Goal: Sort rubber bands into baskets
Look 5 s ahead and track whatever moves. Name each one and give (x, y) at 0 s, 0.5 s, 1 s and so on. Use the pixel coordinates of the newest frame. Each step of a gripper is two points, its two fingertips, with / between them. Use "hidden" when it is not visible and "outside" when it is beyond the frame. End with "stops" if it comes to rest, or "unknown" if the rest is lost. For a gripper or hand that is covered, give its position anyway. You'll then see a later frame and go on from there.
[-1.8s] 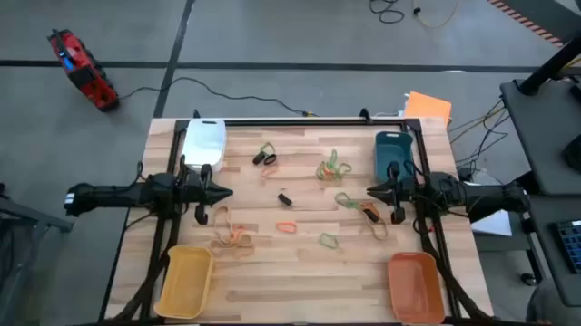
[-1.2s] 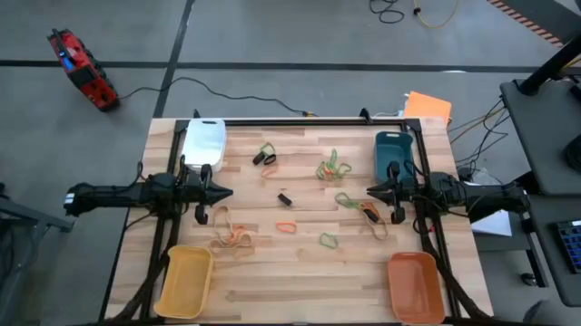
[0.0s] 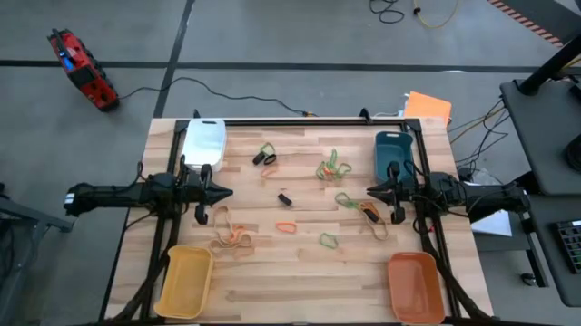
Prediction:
robot's left gripper: (233, 193)/(233, 193) (233, 193)/(233, 193) (233, 193)/(233, 193) (233, 193)/(233, 193) (233, 193)/(233, 193) (233, 193)/(233, 193) (233, 193)/(233, 193) (220, 176)/(220, 176) (232, 178)/(232, 178) (235, 194)/(235, 194) (227, 203)/(227, 203)
robot's right gripper: (365, 195)/(365, 193) (365, 195)/(365, 193) (365, 195)/(365, 193) (365, 195)/(365, 193) (365, 195)/(365, 193) (365, 195)/(365, 193) (365, 195)/(365, 193) (369, 186)/(369, 185) (369, 173)/(369, 172) (358, 176)/(359, 174) (358, 175)/(358, 174)

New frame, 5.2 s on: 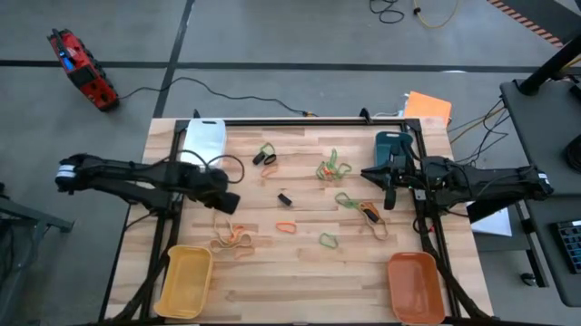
robot's left gripper: (229, 207)/(229, 207) (231, 218)/(231, 218) (227, 220)/(228, 220) (222, 220)/(229, 222) (222, 220)/(231, 222) (226, 220)/(234, 222) (224, 223)/(231, 226) (232, 225)/(233, 225) (240, 215)/(240, 215) (243, 188)/(243, 188) (222, 150)/(222, 150)

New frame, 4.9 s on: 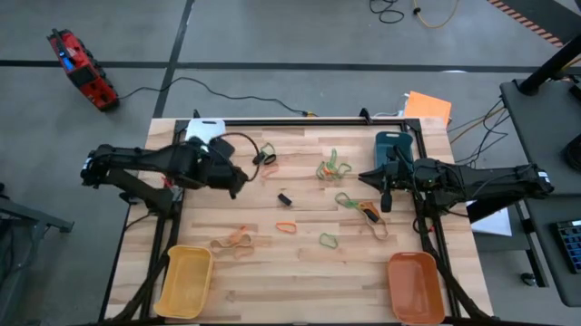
robot's left gripper: (226, 155)/(226, 155) (206, 130)/(206, 130) (200, 124)/(200, 124) (199, 137)/(199, 137) (201, 133)/(201, 133) (198, 129)/(198, 129) (194, 126)/(196, 127) (193, 124)/(197, 127) (223, 138)/(227, 141) (251, 186)/(253, 191) (253, 207)/(254, 212)
robot's right gripper: (357, 179)/(357, 177) (357, 179)/(357, 177) (357, 179)/(357, 177) (357, 179)/(357, 177) (357, 179)/(357, 177) (357, 179)/(357, 178) (357, 179)/(357, 178) (357, 179)/(357, 178) (357, 180)/(357, 178) (351, 181)/(351, 180) (330, 176)/(331, 175)

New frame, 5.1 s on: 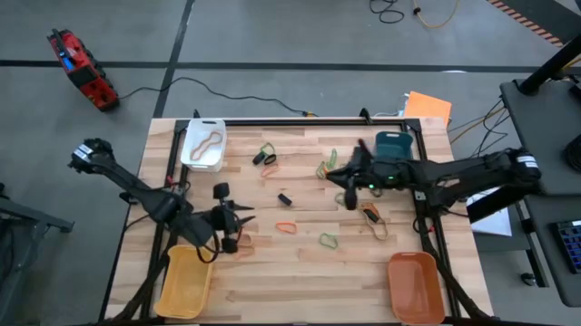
robot's left gripper: (255, 210)/(256, 216) (253, 194)/(254, 199) (249, 183)/(251, 189) stops
robot's right gripper: (324, 177)/(324, 176) (301, 185)/(302, 184) (293, 196)/(293, 194) (287, 201)/(288, 199) (284, 205)/(288, 194) (283, 206)/(288, 193) (284, 205)/(290, 192) (281, 201)/(286, 188) (274, 203)/(279, 189) (284, 205)/(289, 192) (286, 206)/(290, 194)

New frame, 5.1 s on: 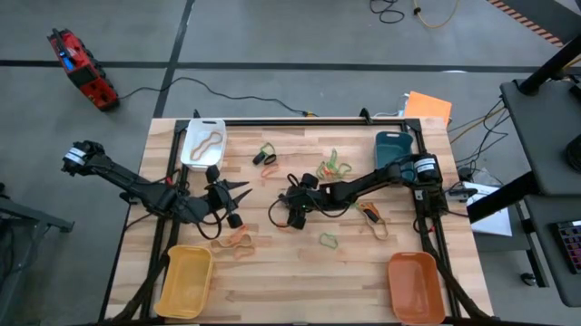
robot's right gripper: (286, 206)/(290, 194) (284, 209)/(288, 198) (283, 208)/(286, 200) (285, 203)/(285, 203) (303, 210)/(303, 210) (342, 252)/(342, 251) (387, 274)/(387, 274) (411, 278)/(411, 278) (410, 277)/(411, 277) stops

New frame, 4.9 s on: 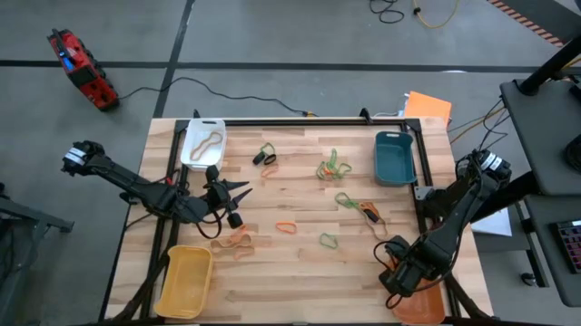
orange rubber band: (286, 227) (286, 227) (286, 227) (286, 227) (286, 227) (286, 227) (286, 227) (286, 227) (285, 227) (281, 230) (251, 249)
robot's left gripper: (250, 183)/(252, 188) (250, 183)/(252, 188) (254, 194)/(256, 199) (264, 212)/(264, 218) (272, 231)/(272, 236) (283, 230)/(282, 237) (282, 221)/(281, 230) (280, 229)/(280, 229) (280, 231)/(280, 231) (281, 234)/(281, 234) (246, 257)/(246, 257)
robot's right gripper: (407, 276)/(408, 275) (402, 279)/(413, 271) (377, 268)/(388, 255) (347, 239)/(353, 224) (341, 223)/(348, 209) stops

